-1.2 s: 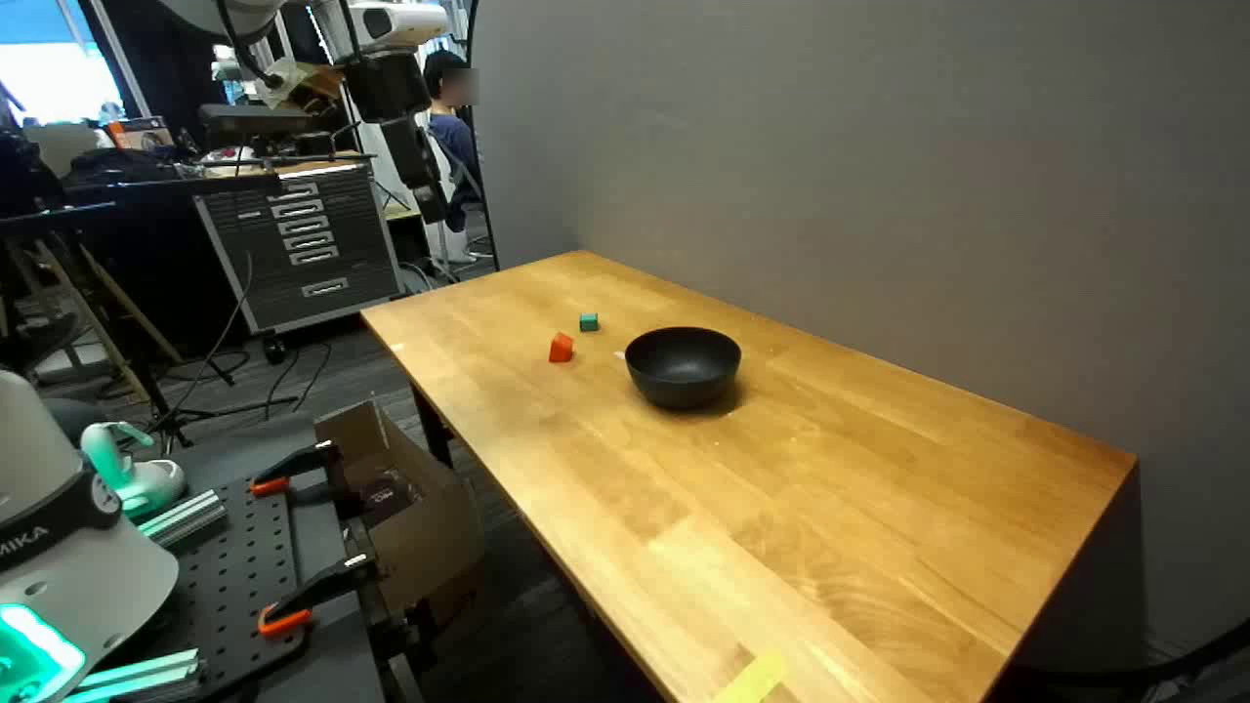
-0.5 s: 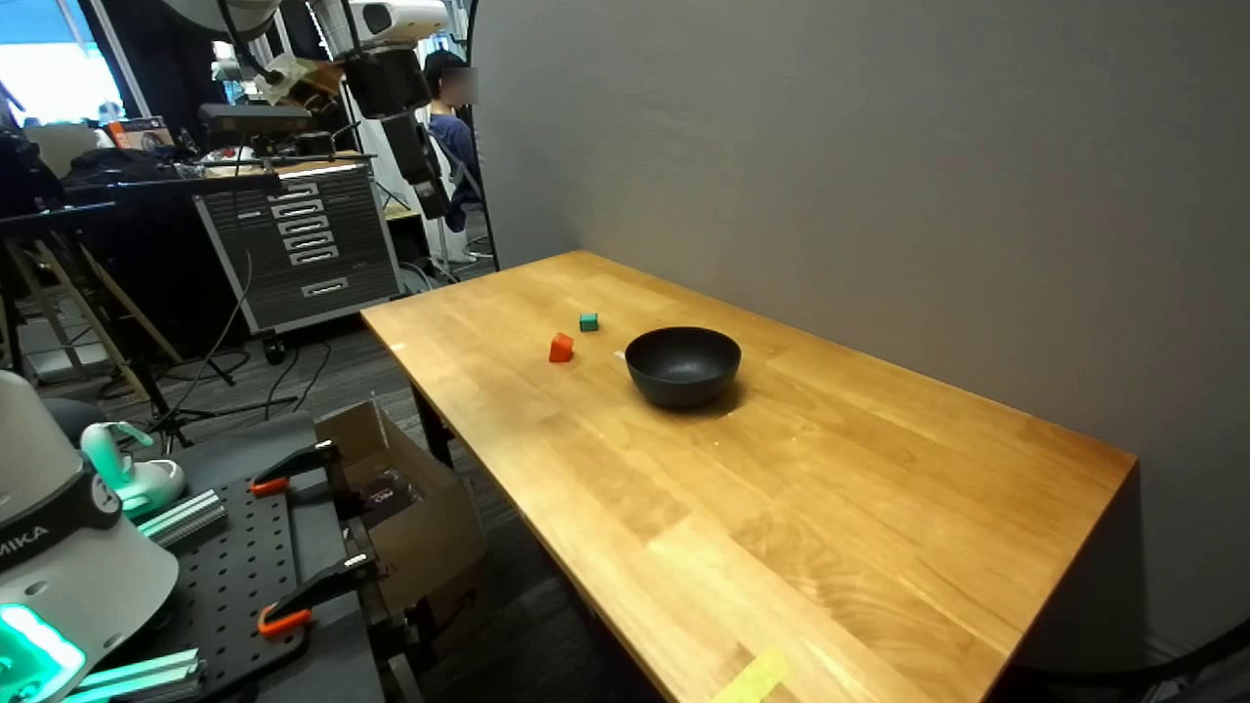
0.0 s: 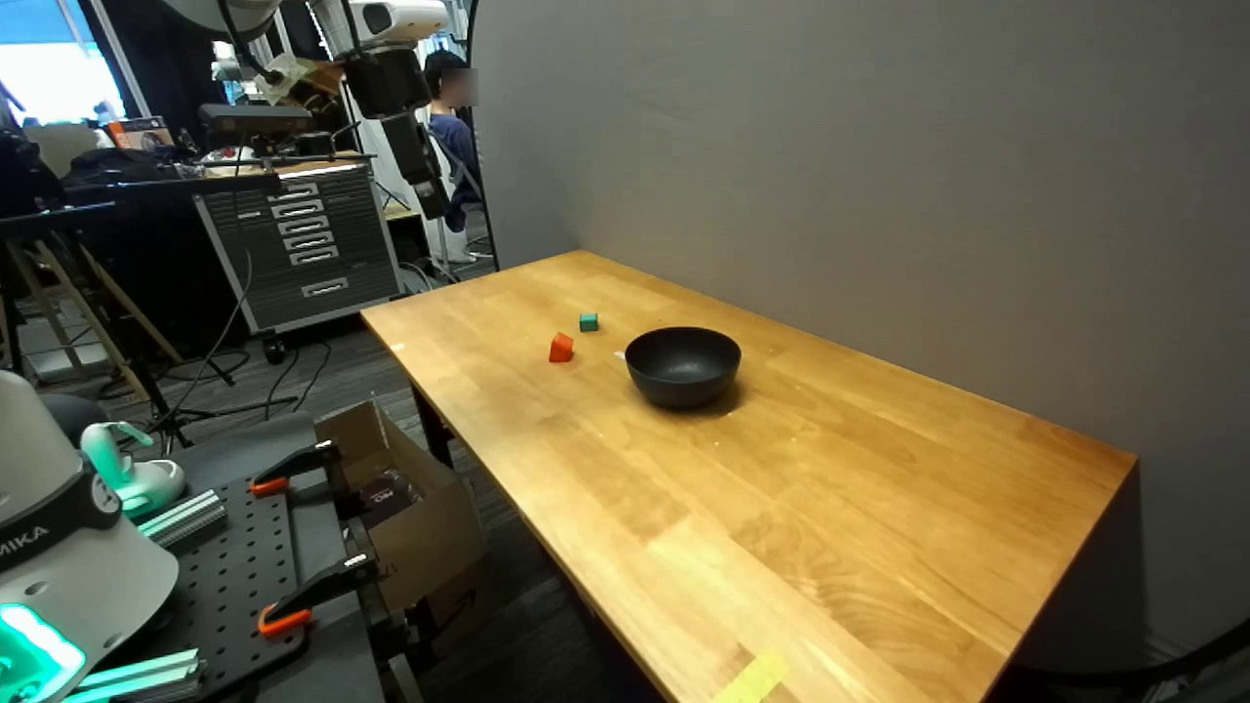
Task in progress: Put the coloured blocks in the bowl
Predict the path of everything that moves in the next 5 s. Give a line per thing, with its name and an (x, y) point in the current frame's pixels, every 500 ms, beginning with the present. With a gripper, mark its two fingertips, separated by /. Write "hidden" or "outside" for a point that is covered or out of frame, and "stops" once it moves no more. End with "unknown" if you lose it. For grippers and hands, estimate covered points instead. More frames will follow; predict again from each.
red block: (560, 348) (560, 348) (560, 348) (560, 348) (560, 348) (560, 348) (560, 348) (560, 350) (584, 342) (637, 318) (686, 355)
gripper: (440, 216)/(445, 210) (440, 216)/(445, 210) (467, 231)/(475, 222) (534, 270)/(531, 257) (580, 306)/(574, 289) (583, 327)/(584, 312) (565, 342)/(572, 326) (562, 358)/(569, 346) (576, 356)/(582, 348) (648, 318)/(653, 315) (655, 307)/(667, 305)

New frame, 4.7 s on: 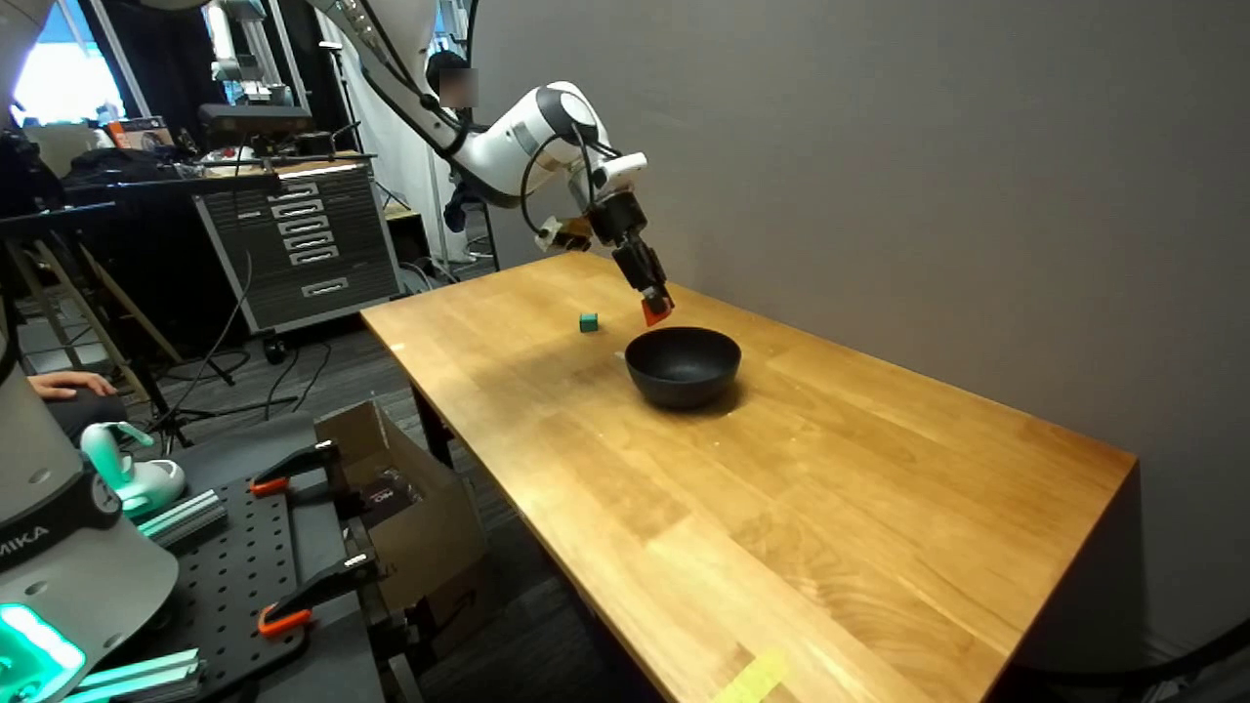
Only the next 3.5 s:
red block: (656, 309) (697, 373) stops
green block: (588, 322) (588, 322) (588, 322) (588, 322) (587, 324) (589, 327) (629, 343) (669, 358)
gripper: (662, 310)/(668, 309) (636, 306)/(649, 300) (607, 296)/(614, 279) (596, 319)/(599, 297) (601, 329)/(601, 313) (595, 333)/(597, 324) (657, 299)/(659, 293) (670, 286)/(680, 281)

